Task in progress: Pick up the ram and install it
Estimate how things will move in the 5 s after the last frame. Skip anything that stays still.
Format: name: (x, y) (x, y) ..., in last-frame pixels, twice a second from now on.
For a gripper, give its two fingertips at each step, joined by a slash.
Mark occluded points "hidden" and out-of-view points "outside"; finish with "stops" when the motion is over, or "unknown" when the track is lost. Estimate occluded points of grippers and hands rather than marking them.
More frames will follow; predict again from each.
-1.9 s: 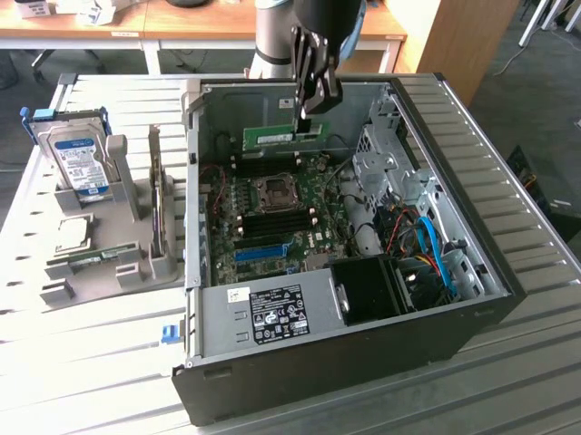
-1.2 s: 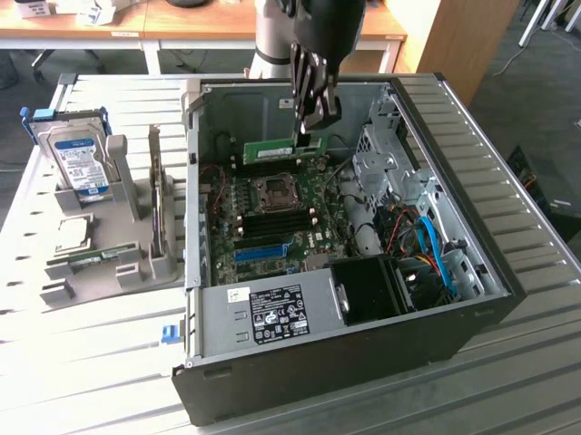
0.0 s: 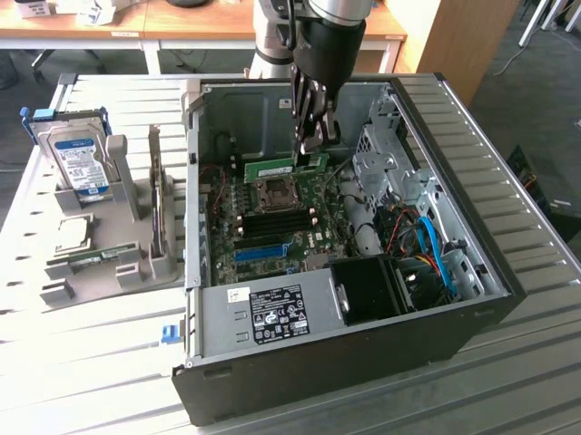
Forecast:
green RAM stick: (286, 168) (286, 168) (286, 169) (286, 173) (285, 177) (285, 180) (285, 184) stops
black robot gripper: (302, 165)/(300, 161) (302, 165)/(300, 161) (302, 167)/(300, 163) (301, 170)/(300, 167) (301, 174)/(299, 171) (300, 179)/(299, 175) (300, 183)/(299, 179) stops

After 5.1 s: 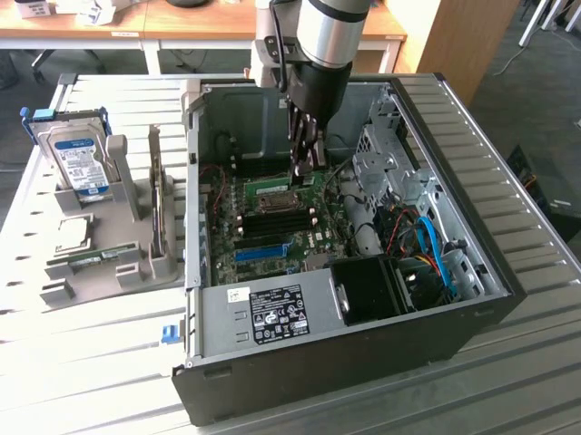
green RAM stick: (281, 186) (281, 184) (281, 183) (281, 183) (281, 184) (281, 185) (281, 186) (281, 189) (280, 193) (280, 198) (280, 199)
black robot gripper: (297, 185)/(295, 181) (296, 183)/(295, 180) (296, 182)/(294, 178) (296, 182)/(294, 178) (296, 183)/(294, 180) (296, 184)/(294, 181) (296, 186)/(294, 182) (295, 188)/(294, 185) (295, 192)/(293, 189) (294, 197)/(292, 193) (294, 198)/(292, 195)

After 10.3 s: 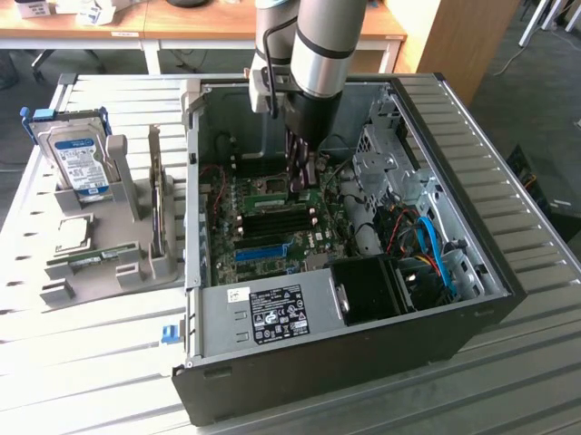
green RAM stick: (279, 200) (279, 202) (278, 204) (278, 207) (278, 209) (278, 210) stops
black robot gripper: (293, 199)/(291, 196) (293, 202)/(291, 198) (292, 204)/(291, 200) (292, 206)/(290, 203) (292, 209)/(290, 205) (292, 209)/(290, 206) stops

